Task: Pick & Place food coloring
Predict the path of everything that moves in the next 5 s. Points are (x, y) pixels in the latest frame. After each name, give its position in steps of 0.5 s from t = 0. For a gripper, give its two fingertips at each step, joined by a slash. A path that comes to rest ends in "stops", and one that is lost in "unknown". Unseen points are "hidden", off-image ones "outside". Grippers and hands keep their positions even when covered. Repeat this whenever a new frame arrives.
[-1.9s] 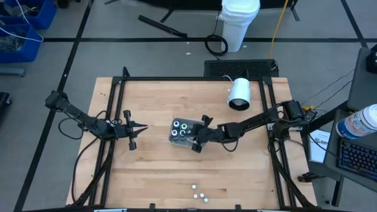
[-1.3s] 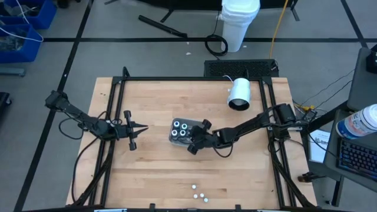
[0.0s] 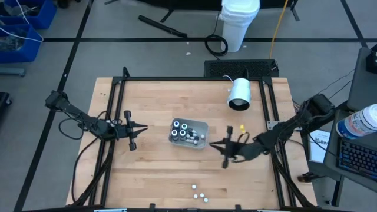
robot's left gripper: (149, 126)/(149, 128) (149, 127)/(149, 129) (148, 127)/(148, 129) (147, 126)/(148, 128) (146, 126)/(146, 128) (162, 151)/(162, 153) (193, 177)/(192, 180) (197, 192)/(191, 199) (198, 186)/(193, 193) (197, 187)/(193, 192) (193, 185)/(192, 187)
robot's right gripper: (208, 143)/(208, 142) (217, 144)/(217, 144) (221, 146)/(221, 146) stops

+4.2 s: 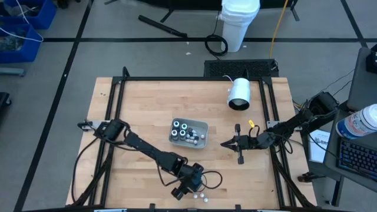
robot's left gripper: (198, 186)/(193, 192) (196, 188)/(194, 191) (187, 181)/(186, 183) (174, 159)/(172, 162) (171, 141)/(171, 144) (201, 139)/(200, 142) (202, 131)/(203, 133) (201, 134)/(202, 136) (200, 133)/(201, 136) (200, 132)/(201, 136) (196, 132)/(195, 140)

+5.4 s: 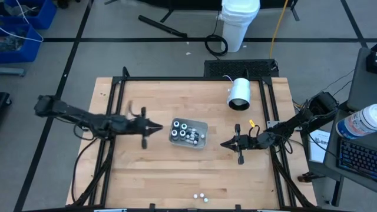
robot's left gripper: (164, 126)/(164, 127) (161, 131)/(161, 131) (158, 134)/(158, 134) (148, 134)/(148, 134) (149, 130)/(149, 132) (149, 127)/(149, 129) (151, 129)/(151, 131) stops
robot's right gripper: (220, 144)/(220, 144) (220, 144)/(220, 144) (220, 144)/(220, 144) (220, 144)/(220, 144) (217, 152)/(217, 152) (204, 196)/(204, 196) (206, 206)/(206, 200) (207, 203)/(207, 192) outside/(204, 204) (206, 208)/(206, 198) (203, 206)/(204, 196)

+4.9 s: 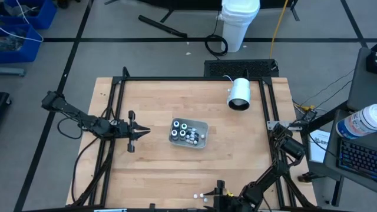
white-capped food coloring bottle: (206, 200) (206, 200) (206, 200) (206, 200) (206, 199) (209, 196) (208, 181) (200, 158) (192, 141) (195, 132) (194, 132)
robot's right gripper: (203, 206)/(204, 195) (204, 204)/(204, 194) (204, 204)/(205, 194) (203, 204)/(204, 194) (203, 202)/(204, 195) (205, 203)/(205, 200) (205, 181)/(206, 178) (193, 153)/(194, 150) (186, 141)/(187, 138) (192, 132)/(192, 130) (190, 132)/(191, 129)

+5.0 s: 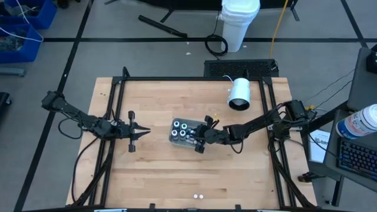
robot's left gripper: (151, 129)/(151, 131) (151, 129)/(151, 131) (151, 129)/(151, 131) (151, 129)/(151, 131) (151, 129)/(151, 131) (151, 129)/(151, 131) (151, 129)/(151, 131) (152, 128)/(152, 130) (159, 139)/(159, 141) (182, 193)/(182, 193) (203, 193)/(202, 203)
robot's right gripper: (190, 132)/(191, 129) (190, 131)/(191, 129) (192, 130)/(193, 127) (194, 128)/(195, 125) (193, 129)/(195, 126) (193, 129)/(195, 125) (203, 144)/(203, 144) (221, 147)/(221, 147) (222, 148)/(222, 148) (223, 148)/(223, 148) (223, 155)/(223, 155)

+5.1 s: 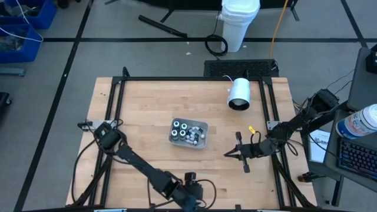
robot's left gripper: (202, 192)/(201, 203) (197, 192)/(196, 204) (198, 191)/(197, 202) (198, 190)/(197, 201) (198, 191)/(197, 202) (199, 191)/(198, 202) (199, 190)/(198, 200) (198, 192)/(197, 200) (197, 194)/(197, 198) (194, 184)/(193, 188) (180, 155)/(180, 159)

